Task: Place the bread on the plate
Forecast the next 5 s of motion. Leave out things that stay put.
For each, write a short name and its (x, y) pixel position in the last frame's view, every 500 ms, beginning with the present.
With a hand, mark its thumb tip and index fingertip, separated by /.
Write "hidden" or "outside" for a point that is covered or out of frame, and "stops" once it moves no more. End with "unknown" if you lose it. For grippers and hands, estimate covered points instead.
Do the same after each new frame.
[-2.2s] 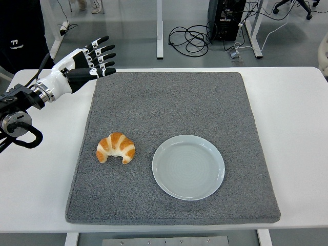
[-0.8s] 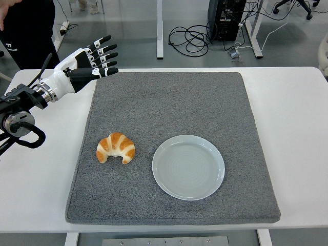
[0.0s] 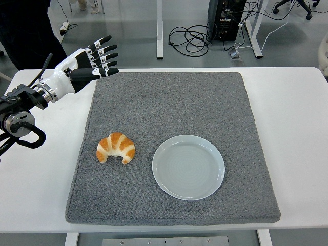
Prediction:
black and white robot hand: (119, 71)/(111, 37) (119, 69)/(112, 35) (118, 68)/(116, 30) (111, 79)/(121, 36) (99, 111)/(119, 72) (101, 134)/(121, 98) (116, 150)/(133, 114) (122, 156)/(137, 121) (123, 158)/(137, 125) (124, 158)/(137, 134) (123, 153)/(134, 137)

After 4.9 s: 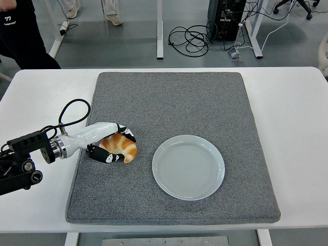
croissant: (118, 147) (111, 132) (102, 102) (110, 68) (158, 67) (206, 83) (221, 121) (203, 152) (193, 168) (189, 169) (187, 166)
black and white robot hand: (125, 157)/(136, 141) (118, 142)/(129, 126) (109, 112)/(121, 96) (118, 79)/(131, 62) (165, 78)/(179, 61) (211, 95)/(227, 79) (225, 133)/(242, 119) (207, 162)/(223, 150) (197, 178)/(212, 166) (193, 178)/(209, 166) (192, 175)/(212, 156)

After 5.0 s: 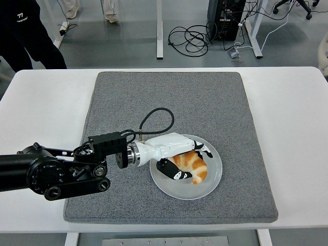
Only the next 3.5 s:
black and white robot hand: (192, 175)/(213, 157) (184, 177)/(210, 146) (182, 161)/(207, 117) (181, 111)/(192, 59) (151, 60)/(147, 16) (117, 38)/(108, 5) (101, 35)/(91, 12) (102, 49)/(93, 30)

